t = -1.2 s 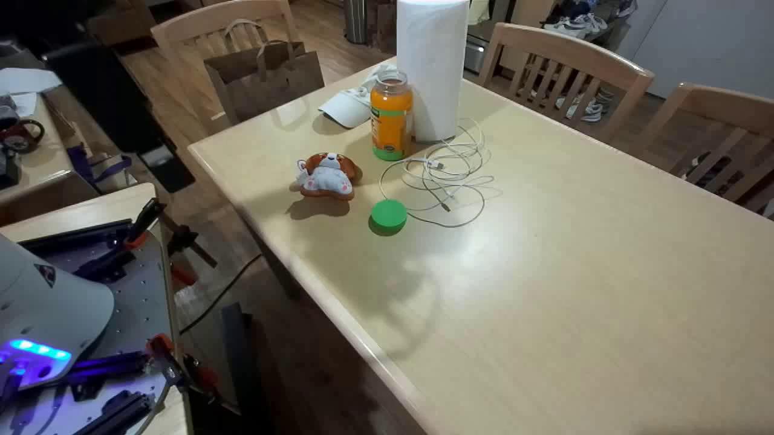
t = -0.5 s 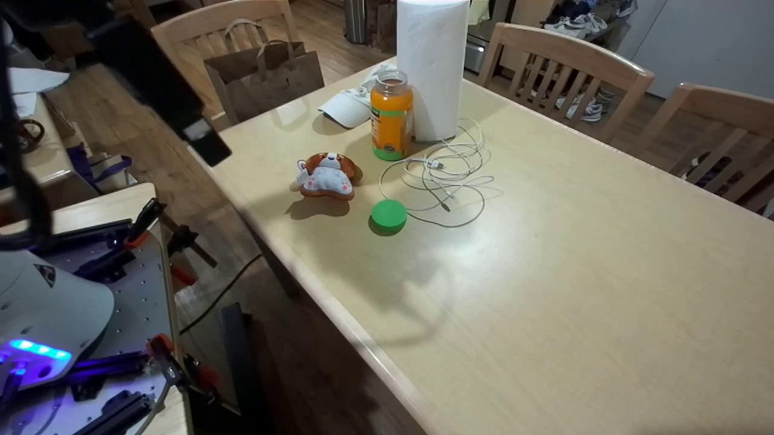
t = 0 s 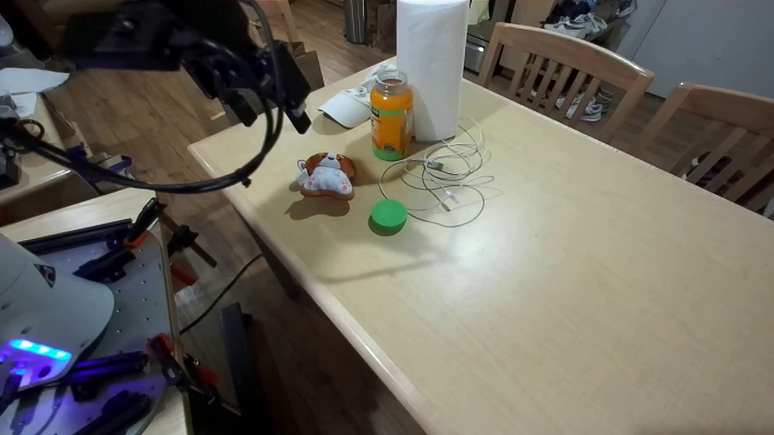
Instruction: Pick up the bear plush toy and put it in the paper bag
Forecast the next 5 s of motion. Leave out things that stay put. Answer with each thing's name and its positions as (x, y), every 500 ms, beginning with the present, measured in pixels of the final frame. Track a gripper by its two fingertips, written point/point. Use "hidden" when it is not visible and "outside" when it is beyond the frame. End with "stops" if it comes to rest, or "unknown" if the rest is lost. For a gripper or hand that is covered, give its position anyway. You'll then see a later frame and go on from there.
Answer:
brown and white bear plush toy: (328, 176) (328, 176) (328, 176) (328, 176) (327, 175) (328, 171) (335, 165) (342, 159) (326, 119) (304, 77) (284, 66)
gripper: (304, 130)/(255, 124) (310, 137)/(260, 133) (311, 146)/(259, 151) (334, 154)/(288, 160) (362, 175)/(318, 175) (354, 174)/(313, 170) (355, 160)/(327, 159) (346, 161)/(338, 160) (341, 138)/(340, 138) (294, 59)/(292, 59) (290, 47)/(289, 47)

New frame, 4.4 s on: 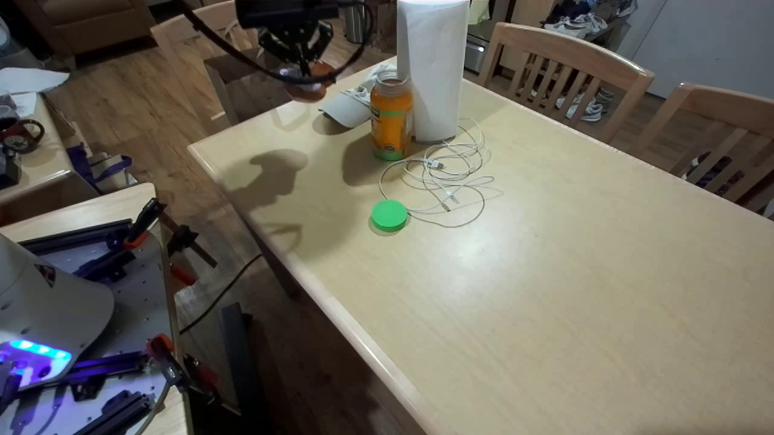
brown and white bear plush toy: (308, 80) (288, 68) (268, 57) (262, 51) (261, 39) (245, 39) (239, 52) (242, 68) (243, 79) hidden hidden
gripper: (307, 76)/(306, 76) (287, 46)/(286, 47) (273, 51)/(272, 51) (265, 55)/(264, 56) (263, 28)/(262, 28) (245, 35)/(245, 36) (236, 42)/(236, 43) (235, 59)/(235, 60) (252, 71)/(254, 77) (257, 50)/(261, 67) outside/(262, 10)

